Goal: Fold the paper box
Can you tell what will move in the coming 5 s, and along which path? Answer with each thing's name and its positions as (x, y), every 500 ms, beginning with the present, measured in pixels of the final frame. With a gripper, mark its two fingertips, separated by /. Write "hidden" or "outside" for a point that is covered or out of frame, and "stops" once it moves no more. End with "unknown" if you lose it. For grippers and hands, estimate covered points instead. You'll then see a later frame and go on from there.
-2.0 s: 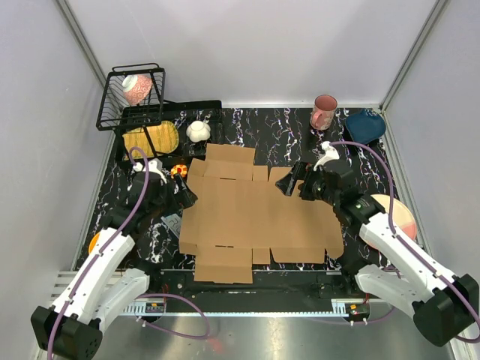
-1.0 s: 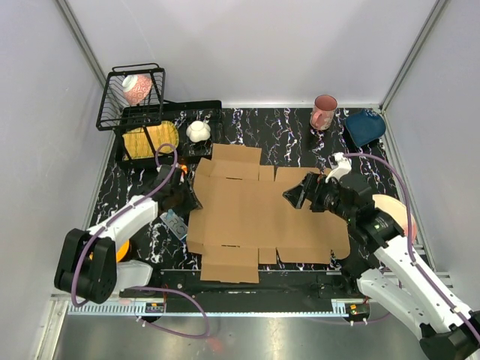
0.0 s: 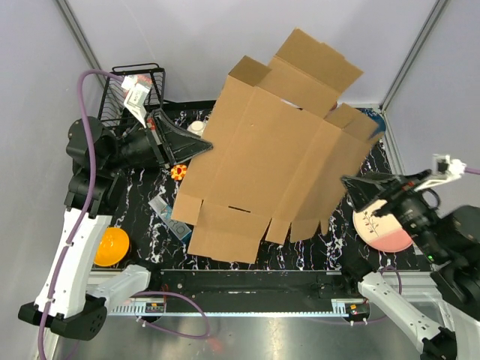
brown cardboard box: (271, 150) (289, 183) (286, 210) (286, 210) (286, 210) (282, 194) (283, 173) (296, 173) (309, 174) (271, 152) (282, 174)
robot's left gripper: (212, 143)/(212, 143) (238, 138)/(239, 138) (216, 137)/(233, 131) (204, 224)/(220, 208) (209, 240)/(221, 223) (222, 225)/(222, 225) (196, 132)/(196, 132) (215, 157)/(215, 157) (234, 153)/(234, 153) (203, 137)/(203, 137) (230, 156)/(230, 156)
robot's right gripper: (344, 174)/(366, 171) (352, 183)/(375, 179) (330, 187)/(354, 185) (313, 186)/(335, 185) (308, 190)/(329, 189) (309, 191)/(331, 190) (348, 177)/(370, 172) (353, 182)/(376, 176) (341, 186)/(365, 181) (361, 184)/(386, 176) (350, 182)/(375, 175)

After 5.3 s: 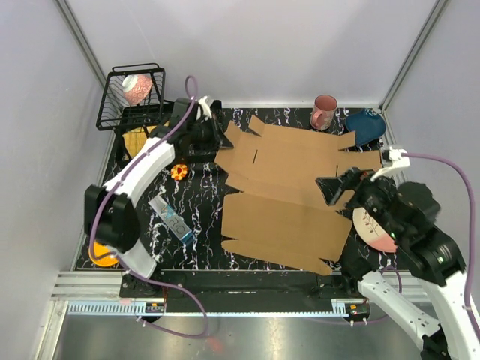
brown cardboard box: (293, 192) (289, 195) (289, 195) (290, 195) (281, 191) (271, 212) (270, 235) stops
robot's left gripper: (233, 146)/(233, 146) (209, 133)/(230, 127) (218, 214)/(239, 208) (239, 221)/(254, 215) (247, 219)/(247, 219) (223, 223)/(223, 223) (202, 243)/(221, 242) (201, 198)/(222, 194) (221, 161)/(242, 158) (235, 146)/(250, 144) (240, 155)/(247, 155)
robot's right gripper: (319, 178)/(343, 175) (304, 176)/(328, 176) (299, 184)/(321, 185) (299, 185)/(320, 186) (302, 189)/(324, 190) (303, 191)/(324, 192) (300, 194)/(321, 195) (281, 194)/(293, 197) (275, 203)/(279, 205) stops

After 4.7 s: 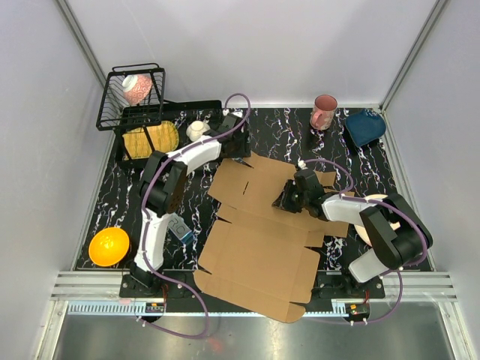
brown cardboard box: (269, 236) (268, 237) (267, 237) (266, 239) (267, 244) (269, 254) (269, 257) (269, 262) (265, 262) (254, 256) (258, 256)
robot's left gripper: (236, 155)/(248, 154) (253, 157)/(254, 157) (259, 163)/(259, 163) (256, 168)/(256, 168) (242, 170)/(242, 170) (241, 180)/(241, 180) (240, 184)/(240, 184) (243, 186)/(243, 186) (242, 186)/(242, 186) (226, 170)/(245, 176) (206, 161)/(230, 161)
robot's right gripper: (274, 204)/(277, 205) (275, 205)/(276, 205) (276, 205)/(276, 205) (283, 203)/(288, 205) (285, 168)/(297, 169) (265, 172)/(277, 167) (258, 178)/(266, 169) (254, 179)/(260, 171) (257, 184)/(258, 182) (267, 177)/(267, 177) (274, 181)/(274, 181)

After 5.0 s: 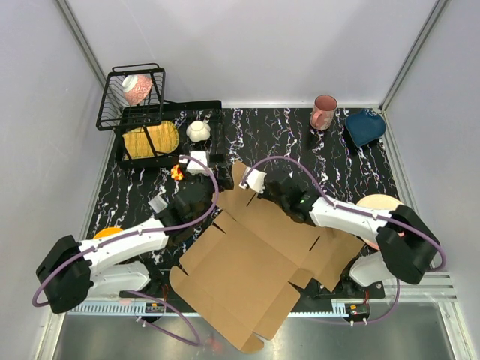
brown cardboard box: (259, 256) (259, 251) (259, 250) (259, 250) (260, 251) (261, 252) (261, 252) (261, 252) (261, 252) (261, 253) (266, 244)
robot's left gripper: (205, 163)/(229, 164) (197, 193)/(218, 190) (202, 215)/(223, 213) (218, 208)/(230, 209) (224, 211)/(227, 211) (236, 208)/(236, 208) (248, 223)/(248, 223) (219, 185)/(239, 188) (204, 179)/(223, 179) (219, 172)/(227, 173) (215, 178)/(217, 178)
robot's right gripper: (275, 182)/(275, 182) (277, 176)/(277, 176) (275, 177)/(275, 177) (274, 178)/(274, 178) (274, 178)/(274, 178) (274, 178)/(274, 178) (274, 178)/(274, 178) (273, 179)/(273, 179) (270, 181)/(270, 181) (266, 183)/(266, 183) (265, 182)/(265, 182)

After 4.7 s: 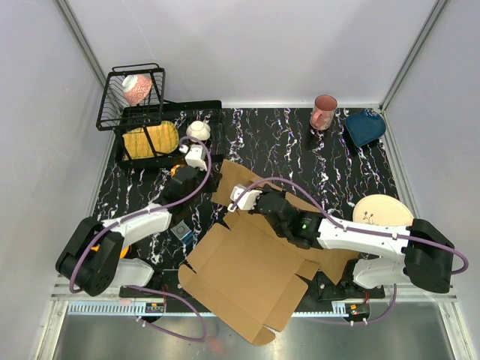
brown cardboard box: (261, 253) (271, 235) (272, 237) (271, 242) (272, 244) (272, 245) (270, 255) (269, 259) (269, 261) (270, 263) (272, 265)
robot's left gripper: (219, 174)/(221, 174) (209, 174)/(220, 174) (197, 174)/(209, 172) (204, 179)/(217, 178) (221, 175)/(233, 177) (233, 180)/(233, 180) (232, 187)/(232, 187) (233, 196)/(233, 196) (237, 204)/(237, 204) (247, 214)/(247, 214) (248, 221)/(248, 221)
robot's right gripper: (265, 184)/(265, 184) (262, 173)/(262, 173) (265, 181)/(265, 181) (267, 186)/(267, 186) (269, 188)/(269, 188) (270, 188)/(270, 188) (272, 189)/(272, 189) (272, 190)/(272, 190) (271, 192)/(271, 192) (271, 196)/(271, 196) (273, 198)/(273, 198)

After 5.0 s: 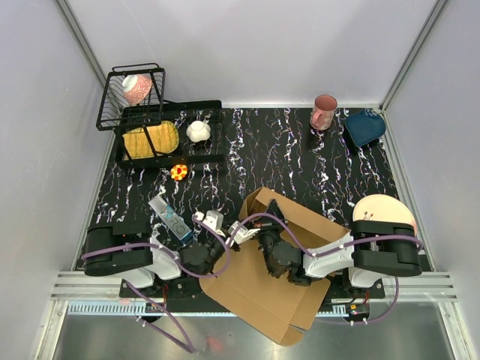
robot's left gripper: (249, 221)/(249, 221) (249, 225)/(249, 225) (244, 223)/(244, 223) (218, 209)/(237, 219) (197, 193)/(218, 196) (214, 202)/(233, 209) (223, 206)/(229, 209) (233, 207)/(233, 207) (229, 208)/(229, 208) (243, 222)/(243, 222) (250, 225)/(250, 225)

